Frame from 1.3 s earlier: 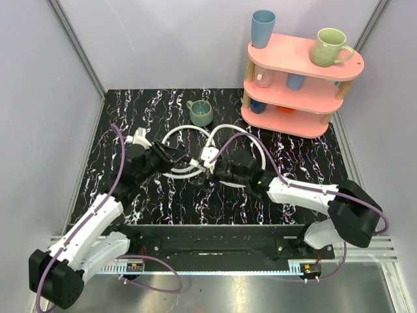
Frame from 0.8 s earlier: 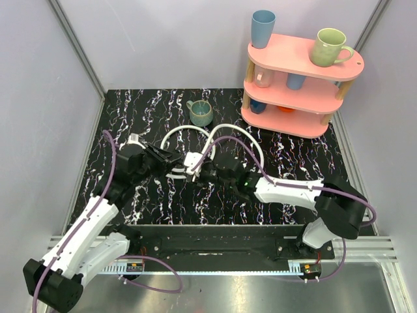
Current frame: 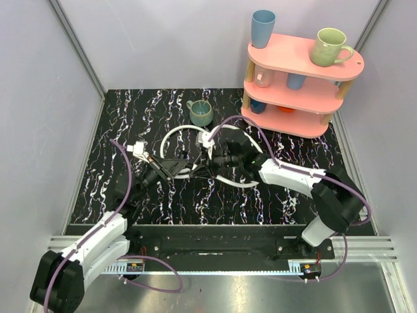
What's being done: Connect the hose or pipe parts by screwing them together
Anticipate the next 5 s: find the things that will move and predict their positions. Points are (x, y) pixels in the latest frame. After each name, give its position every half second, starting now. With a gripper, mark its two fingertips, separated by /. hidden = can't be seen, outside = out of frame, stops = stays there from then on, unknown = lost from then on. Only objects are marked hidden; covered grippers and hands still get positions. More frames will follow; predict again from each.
black pipe fitting: (183, 162) (187, 163) (181, 153) (180, 158) (181, 165) (181, 167) (169, 175) (163, 182) stops
left gripper: (188, 161)/(182, 169) (193, 164)/(186, 171) (185, 148)/(179, 158) (184, 153)/(178, 162) (186, 161)/(180, 170) (186, 165)/(179, 173) (172, 172)/(166, 180) (163, 178)/(159, 187) (165, 167)/(160, 179) (169, 146)/(162, 164) (171, 145)/(163, 166)
right gripper: (191, 175)/(195, 163) (194, 176)/(195, 159) (192, 179)/(195, 164) (190, 176)/(193, 165) (187, 173)/(193, 165) (199, 171)/(206, 155) (208, 163)/(219, 148) (215, 157)/(226, 143) (229, 154)/(236, 137) (248, 151)/(249, 131) (254, 150)/(251, 132)

